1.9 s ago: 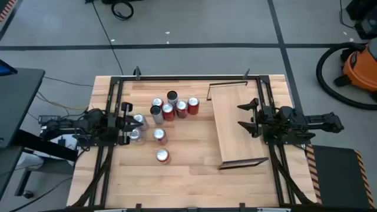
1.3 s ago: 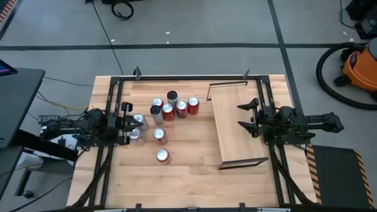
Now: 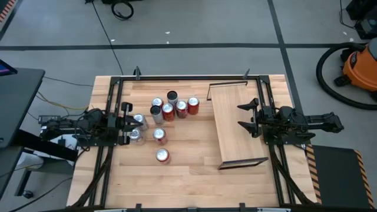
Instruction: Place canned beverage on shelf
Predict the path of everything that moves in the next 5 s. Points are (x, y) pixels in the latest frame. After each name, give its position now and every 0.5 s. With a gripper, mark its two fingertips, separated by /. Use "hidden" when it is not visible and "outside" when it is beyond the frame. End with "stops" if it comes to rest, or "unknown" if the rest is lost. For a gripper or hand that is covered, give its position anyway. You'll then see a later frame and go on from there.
robot's left gripper: (143, 125)/(143, 125) (141, 124)/(141, 124) (138, 121)/(138, 121) (137, 117)/(137, 117) (137, 110)/(137, 110) (129, 101)/(129, 101) (128, 96)/(128, 96) (128, 96)/(128, 96) (127, 96)/(127, 96) (127, 98)/(127, 98) (136, 99)/(136, 101)
robot's right gripper: (238, 121)/(237, 106) (237, 119)/(238, 103) (240, 113)/(240, 100) (242, 111)/(242, 98) (247, 106)/(246, 94) (247, 103)/(245, 93) (244, 101)/(245, 92) (239, 104)/(240, 95) (238, 106)/(240, 96) (244, 100)/(247, 89) (221, 105)/(225, 96)

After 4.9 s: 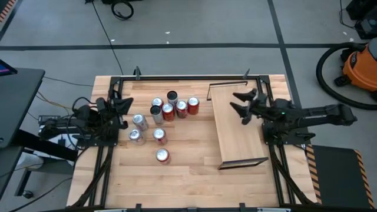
red soda can: (193, 106) (193, 106) (193, 106) (193, 106) (195, 104) (197, 102) (204, 99) (213, 96) (223, 92) stops
robot's left gripper: (134, 99)/(134, 99) (141, 98)/(142, 104) (143, 99)/(144, 104) stops
robot's right gripper: (228, 103)/(231, 94) (201, 109)/(205, 98) (192, 107)/(195, 92) (190, 107)/(192, 93) (192, 110)/(192, 99) (195, 108)/(194, 95) (212, 100)/(212, 87) (221, 96)/(222, 84) (220, 97)/(223, 82) (218, 92)/(223, 77) (217, 90)/(228, 78)

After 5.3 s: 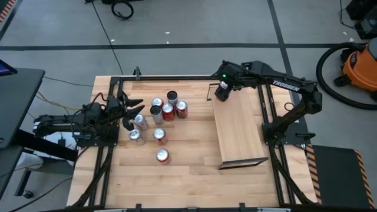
red soda can: (223, 91) (223, 92) (224, 92) (224, 92) (223, 92) (225, 98) hidden (225, 100) stops
robot's right gripper: (219, 91)/(230, 80) (220, 94)/(226, 84) (223, 95)/(224, 82) (222, 96)/(225, 81) (219, 96)/(222, 81) (224, 101)/(224, 88) (227, 112)/(222, 98) (226, 106)/(224, 92) (224, 103)/(223, 86) (218, 94)/(227, 81) (220, 99)/(231, 89)

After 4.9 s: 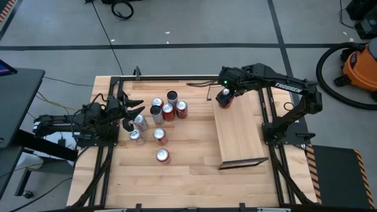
red soda can: (226, 98) (224, 99) (224, 101) (224, 98) (224, 98) (226, 97) (229, 95) (237, 89) (242, 88) stops
robot's right gripper: (220, 98)/(232, 87) (221, 102)/(229, 93) (224, 105)/(226, 92) (223, 102)/(225, 88) (224, 101)/(227, 86) (226, 99)/(228, 87) (231, 96)/(234, 84) (238, 89)/(242, 77) (243, 91)/(246, 79) (241, 91)/(246, 78) (240, 91)/(244, 77)

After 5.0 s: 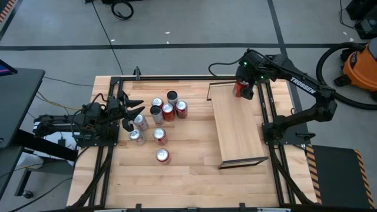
red soda can with pale label: (181, 110) (181, 110) (181, 110) (181, 110) (181, 110) (181, 110) (182, 112) (184, 120) (185, 137) stops
robot's right gripper: (240, 91)/(244, 77) (232, 87)/(238, 72) (217, 90)/(221, 73) (189, 106)/(191, 90) (178, 110)/(180, 95) (178, 112)/(181, 99) (178, 113)/(181, 102) (183, 126)/(182, 115) (187, 144)/(182, 133) (188, 143)/(183, 130) (184, 141)/(180, 125)

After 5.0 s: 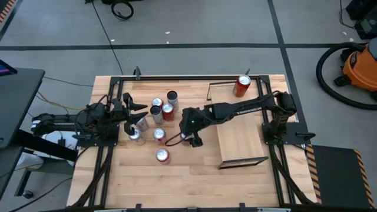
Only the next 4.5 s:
red soda can with pale label: (186, 137) (185, 133) (184, 130) (184, 129) (184, 129) (185, 130) (186, 131) (185, 130) (186, 127) (194, 118)
robot's right gripper: (184, 141)/(180, 125) (189, 138)/(186, 122) (187, 129)/(185, 115) (176, 129)/(180, 115) (180, 130)/(184, 118) (185, 136)/(182, 124) (186, 137)/(183, 123) (179, 135)/(183, 121) (183, 133)/(185, 122) (189, 123)/(190, 110)

